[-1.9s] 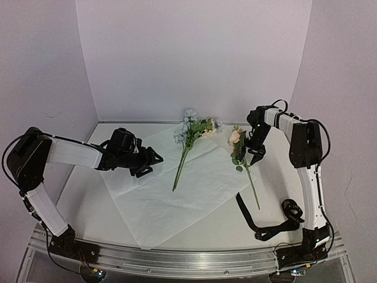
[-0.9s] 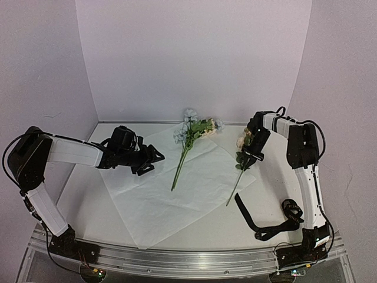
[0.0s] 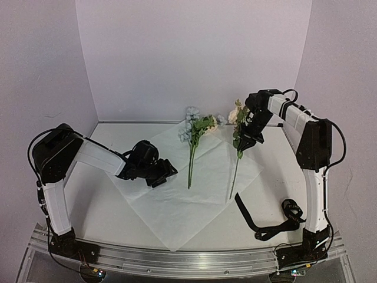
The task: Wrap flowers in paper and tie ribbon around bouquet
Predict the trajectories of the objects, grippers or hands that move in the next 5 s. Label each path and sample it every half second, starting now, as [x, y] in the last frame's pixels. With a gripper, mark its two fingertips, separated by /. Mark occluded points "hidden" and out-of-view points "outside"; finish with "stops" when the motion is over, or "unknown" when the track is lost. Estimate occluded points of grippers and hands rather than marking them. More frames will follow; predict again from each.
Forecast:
peach flower stem: [238, 134] [220, 134] [207, 131] [194, 128] [184, 129] [178, 135] [171, 140] [167, 144] [167, 144] [169, 144] [174, 143]
left gripper: [166, 180]/[177, 172] [168, 180]/[181, 174] [172, 174]/[182, 168] [176, 168]/[183, 162] [180, 164]/[185, 159] [181, 165]/[187, 161] [183, 166]/[189, 162] [182, 164]/[189, 160] [178, 155]/[185, 152] stops
right gripper: [238, 150]/[241, 152] [220, 152]/[223, 153] [215, 152]/[225, 154] [209, 152]/[226, 156] [211, 156]/[231, 160] [224, 168]/[244, 170] [237, 181]/[257, 180] [243, 193]/[261, 190] [246, 203]/[261, 200] [251, 211]/[265, 209] [253, 213]/[266, 212]

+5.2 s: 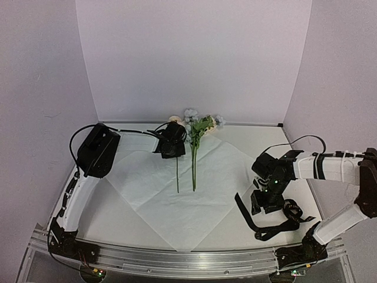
peach flower stem: [176, 143] [180, 143] [184, 142] [184, 140] stops
left gripper: [177, 156]/[184, 154] [180, 154]/[186, 152] [183, 152]/[188, 149] [181, 155]/[187, 152] [157, 167]/[161, 163] [142, 182]/[145, 179] [137, 195]/[139, 192] [135, 194]/[138, 191] [134, 188]/[138, 185] [133, 188]/[137, 185] [131, 190]/[135, 187]
right gripper: [253, 214]/[266, 213] [254, 215]/[267, 213] [254, 216]/[267, 214] [252, 214]/[266, 212] [235, 217]/[245, 214] [224, 220]/[232, 220] [218, 221]/[227, 222] [211, 228]/[224, 230] [205, 239]/[223, 241] [195, 251]/[204, 248] [188, 254]/[190, 249]

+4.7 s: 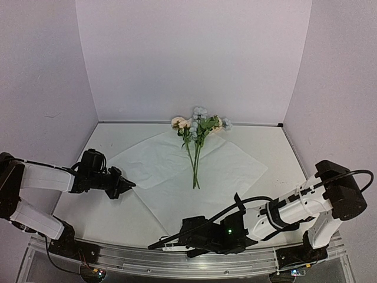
peach flower stem: [185, 137] [183, 139] [183, 146] stops
blue and cream flower bunch: [205, 134] [203, 136] [204, 143] stops
white wrapping paper: [186, 179] [184, 180] [183, 187] [185, 184] [186, 182] stops
left gripper: [133, 188]/[136, 185] [130, 192]/[134, 189] [117, 200]/[124, 192] [106, 188]/[114, 180] [128, 190]/[134, 184] [150, 194]/[154, 192] [151, 202]/[154, 200] [149, 205]/[152, 203] stops
right gripper: [188, 256]/[191, 250] [188, 252]/[190, 249] [179, 246]/[199, 246] [174, 202]/[187, 204] [178, 191]/[187, 192] [182, 185]/[190, 186] [183, 185]/[191, 186] [204, 190]/[212, 192] [228, 200]/[235, 203] [241, 218]/[248, 222] [253, 223]/[258, 226]

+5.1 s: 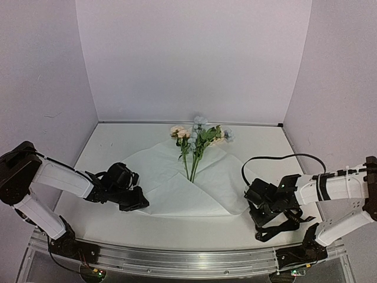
left gripper: [147, 207]/[150, 205] [147, 207]/[150, 205] [147, 207]/[150, 205] [147, 207]/[150, 204] [147, 206]/[150, 203] [149, 203]/[152, 200] [156, 197]/[159, 195] [159, 203]/[162, 201] [161, 212]/[165, 210] stops
right gripper: [256, 224]/[260, 227] [262, 218]/[268, 218] [268, 212]/[276, 210] [248, 208]/[260, 206] [209, 205]/[227, 204] [209, 205]/[218, 204] [214, 203]/[217, 202] [220, 203]/[224, 202] [226, 203]/[232, 202] [215, 204]/[225, 202] [191, 210]/[198, 210]

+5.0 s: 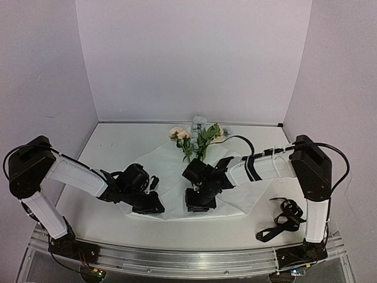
left gripper: [161, 213]/[165, 210] [161, 213]/[164, 210] [158, 214]/[162, 212] [152, 217]/[156, 214] [148, 218]/[151, 216] [146, 217]/[150, 215] stops
right gripper: [189, 210]/[196, 211] [204, 216]/[210, 217] [215, 217]/[220, 218] [219, 217]/[224, 218] [218, 211]/[225, 211] [214, 198]/[226, 197] [211, 186]/[227, 184] [194, 177]/[211, 175] [193, 175]/[205, 176] [189, 178]/[200, 178] [186, 180]/[194, 181]

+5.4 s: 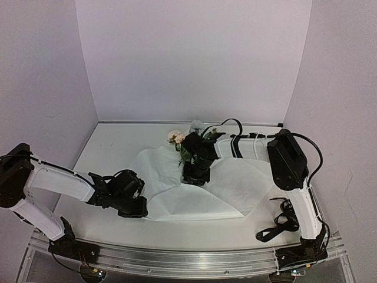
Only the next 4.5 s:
left gripper: [144, 217]/[148, 215] [143, 218]/[146, 215] [157, 219]/[164, 216] [172, 221]/[181, 216] [185, 221]/[194, 216] [187, 221]/[196, 217] [189, 222]/[198, 217] [194, 222]/[204, 217] [199, 222]/[210, 217] [207, 223]/[218, 217]
right gripper: [183, 182]/[190, 183] [186, 182]/[203, 182] [213, 203]/[230, 203] [235, 221]/[252, 221] [235, 222]/[249, 224] [234, 222]/[240, 219] [235, 223]/[234, 216] [240, 224]/[240, 216] [245, 226]/[245, 215] [249, 228]/[250, 215]

